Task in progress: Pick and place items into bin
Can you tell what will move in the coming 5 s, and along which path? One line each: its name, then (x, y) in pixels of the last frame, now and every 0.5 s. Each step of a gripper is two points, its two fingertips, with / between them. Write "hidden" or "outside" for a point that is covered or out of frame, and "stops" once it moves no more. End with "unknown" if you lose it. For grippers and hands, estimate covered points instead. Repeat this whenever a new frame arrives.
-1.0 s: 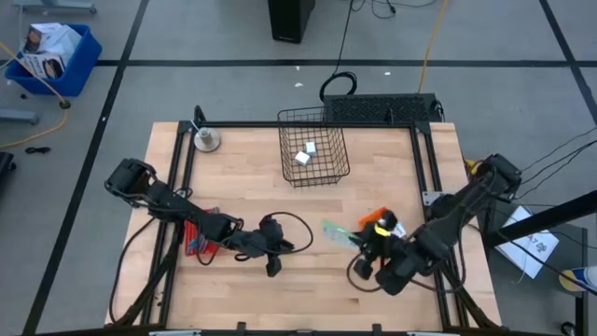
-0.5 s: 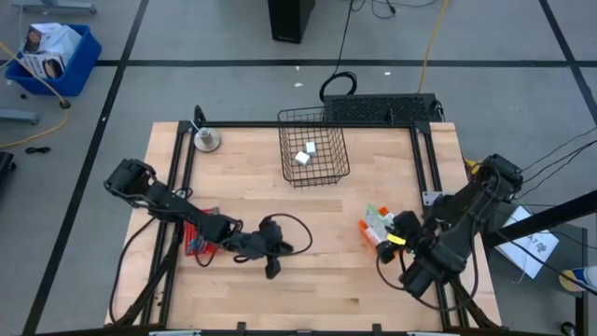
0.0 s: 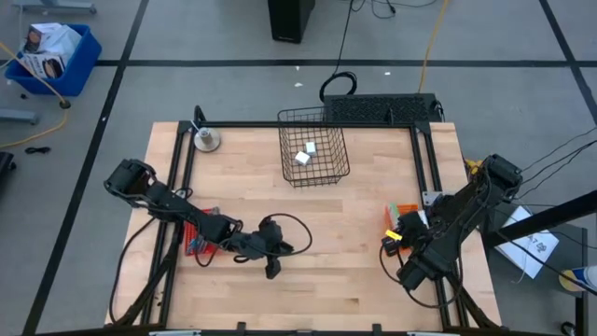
robot's left gripper: (294, 249)/(294, 251) (294, 249)/(294, 251) (287, 295)/(286, 298) (272, 275)/(271, 277) (256, 233)/(255, 235) (248, 212)/(248, 214) (247, 207)/(247, 209) (240, 195)/(239, 197) (233, 198)/(233, 200) stops
robot's right gripper: (401, 226)/(405, 224) (396, 231)/(404, 227) (358, 242)/(362, 233) (350, 258)/(347, 248) (370, 230)/(366, 221) (385, 222)/(381, 213) (383, 219)/(380, 210) (383, 213)/(380, 204) (382, 215)/(380, 207) (376, 209)/(375, 201) (374, 205)/(374, 196)

